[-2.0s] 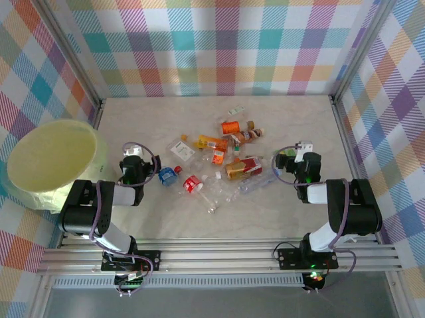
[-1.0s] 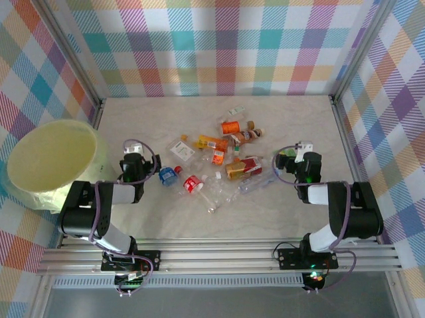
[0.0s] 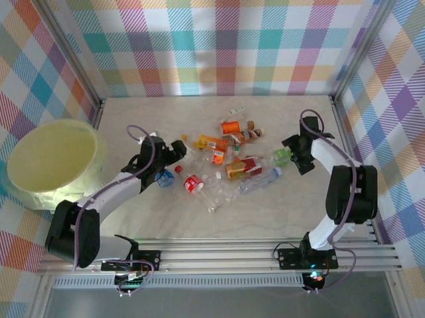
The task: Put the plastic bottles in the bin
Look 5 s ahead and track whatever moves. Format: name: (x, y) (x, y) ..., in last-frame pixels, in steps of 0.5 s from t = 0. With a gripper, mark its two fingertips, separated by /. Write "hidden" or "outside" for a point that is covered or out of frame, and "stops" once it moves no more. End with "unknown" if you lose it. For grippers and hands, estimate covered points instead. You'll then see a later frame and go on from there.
green-label plastic bottle: (278, 158) (278, 159) (279, 160) (290, 153) (273, 151) (248, 153) (235, 149) (217, 142) (165, 136) hidden (62, 143)
robot's left gripper: (162, 156)/(181, 146) (166, 165)/(185, 156) (173, 166)/(191, 159) (196, 160)/(213, 157) (227, 150)/(242, 155) (238, 152)/(253, 161) (240, 155)/(249, 160) (215, 145)/(228, 149) (136, 125)/(153, 123) (64, 138)/(80, 130) (58, 146)/(67, 134)
robot's right gripper: (288, 148)/(299, 167) (290, 146)/(297, 166) (294, 151)/(297, 163) (307, 140)/(311, 152) (277, 132)/(284, 140) (249, 136)/(257, 142) (242, 136)/(249, 141) (239, 130)/(255, 135) (244, 131)/(263, 131) (240, 133)/(260, 133) (242, 134)/(263, 136)

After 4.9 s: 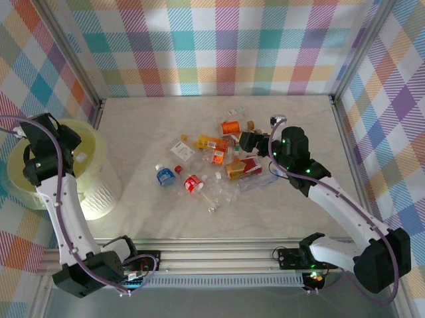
green-label plastic bottle: (60, 142) (70, 144) (82, 143) (90, 146) hidden hidden hidden hidden hidden hidden hidden
blue-tinted clear bottle: (260, 180) (260, 180) (260, 180) (260, 180) (260, 180) (259, 180) (258, 180) (259, 178) (260, 169) (244, 154) (224, 150)
white bin with yellow liner: (62, 168) (62, 168) (73, 160) stops
robot's left gripper: (55, 146)/(65, 135) (71, 145)/(76, 133) (94, 143)/(97, 130) (98, 149)/(104, 134) (93, 151)/(103, 132) (84, 150)/(99, 129) (81, 146)/(100, 129) (114, 141)/(129, 134) (164, 139)/(179, 140) (203, 147)/(221, 155) (214, 149)/(230, 158)
robot's right gripper: (242, 134)/(262, 135) (244, 136)/(265, 138) (244, 136)/(265, 138) (241, 139)/(262, 142) (250, 146)/(270, 155) (271, 160)/(285, 179) (265, 166)/(274, 185) (266, 171)/(272, 185) (270, 157)/(276, 167) (248, 137)/(255, 143) (224, 134)/(230, 138)

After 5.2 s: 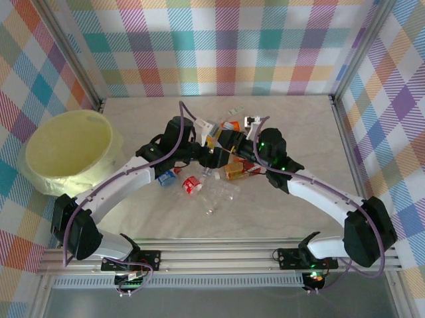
blue-tinted clear bottle: (214, 151) (205, 147) (141, 133) (83, 123) (45, 134) (52, 153) (59, 160) hidden hidden hidden hidden
robot's left gripper: (217, 148)/(230, 156) (207, 145)/(219, 150) (155, 130)/(171, 131) (64, 121)/(82, 114) (37, 151)/(52, 142) (45, 167)/(58, 156) (54, 166)/(67, 154) (43, 167)/(63, 149) (59, 151)/(82, 131) (127, 138)/(148, 126) (177, 136)/(199, 128)
robot's right gripper: (216, 134)/(222, 137) (211, 134)/(220, 138) (216, 131)/(231, 134) (216, 132)/(231, 135) (216, 133)/(232, 134) (212, 132)/(228, 133) (211, 134)/(228, 136) (211, 136)/(227, 138) (211, 138)/(228, 140) (232, 149)/(251, 157) (256, 159)/(268, 179)

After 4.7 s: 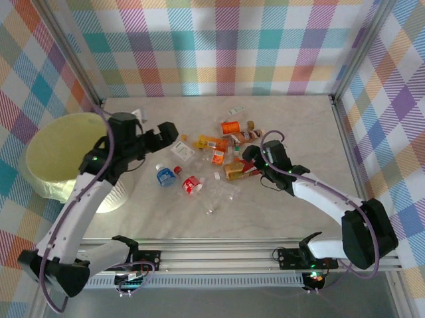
red and gold label bottle: (240, 169) (240, 169) (240, 169) (240, 171) (245, 170) (247, 155) (235, 147) (222, 143) (213, 141) (185, 132) (126, 122)
robot's left gripper: (153, 140)/(174, 130) (180, 136)/(201, 129) (178, 148)/(198, 139) (177, 149)/(198, 140) (179, 151)/(200, 142) (190, 147)/(209, 141) (208, 147)/(226, 150) (214, 144)/(232, 151) (217, 145)/(227, 149) (189, 133)/(203, 135) (114, 109)/(134, 105)
robot's right gripper: (247, 153)/(264, 167) (253, 157)/(264, 178) (248, 156)/(257, 177) (247, 161)/(254, 180) (253, 161)/(258, 176) (255, 137)/(264, 149) (241, 131)/(251, 137) (226, 128)/(234, 132) (220, 127)/(230, 132) (228, 123)/(245, 126) (230, 130)/(249, 134)

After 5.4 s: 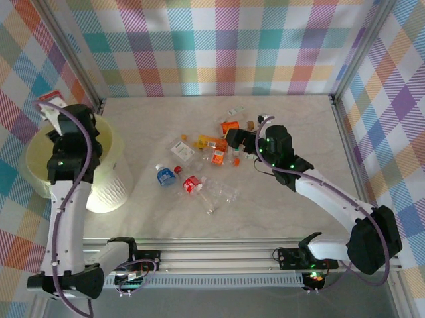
red and gold label bottle: (68, 121) (63, 142) (71, 147) (85, 156) hidden hidden (88, 168) stops
clear unlabelled bottle: (221, 189) (221, 189) (221, 189) (221, 189) (221, 189) (221, 189) (221, 189) (223, 185) (219, 163) (214, 156) (194, 154)
robot's left gripper: (57, 130)/(74, 119) (63, 153)/(76, 140) (70, 158)/(85, 144) (70, 159)/(90, 140) (96, 136)/(118, 123) (151, 131)/(169, 126) (180, 151)/(198, 144) (181, 153)/(198, 144) (189, 150)/(206, 142) (202, 148)/(216, 140) (206, 145)/(215, 141)
robot's right gripper: (228, 132)/(247, 135) (226, 132)/(244, 135) (225, 134)/(243, 137) (223, 137)/(241, 141) (216, 155)/(233, 156) (216, 187)/(234, 182) (221, 199)/(238, 194) (227, 195)/(239, 192) (222, 174)/(233, 171) (209, 164)/(219, 162) (205, 163)/(214, 161)

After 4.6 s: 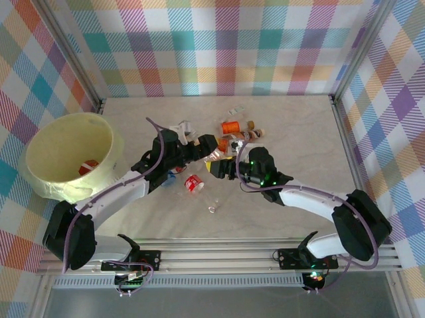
clear unlabelled bottle: (212, 155) (189, 154) (166, 152) (142, 151) (109, 139) (83, 136) (83, 149) (91, 157) (96, 160) hidden (98, 160)
robot's left gripper: (204, 147)/(217, 141) (205, 145)/(214, 142) (184, 142)/(197, 139) (145, 131)/(160, 128) (102, 117)/(120, 113) (63, 130)/(78, 121) (69, 147)/(82, 137) (70, 150)/(89, 135) (74, 136)/(98, 120) (137, 127)/(165, 121) (156, 160)/(180, 151)
robot's right gripper: (208, 164)/(217, 161) (204, 164)/(214, 161) (210, 159)/(227, 155) (222, 154)/(242, 154) (224, 153)/(245, 153) (224, 153)/(245, 154) (224, 155)/(245, 155) stops

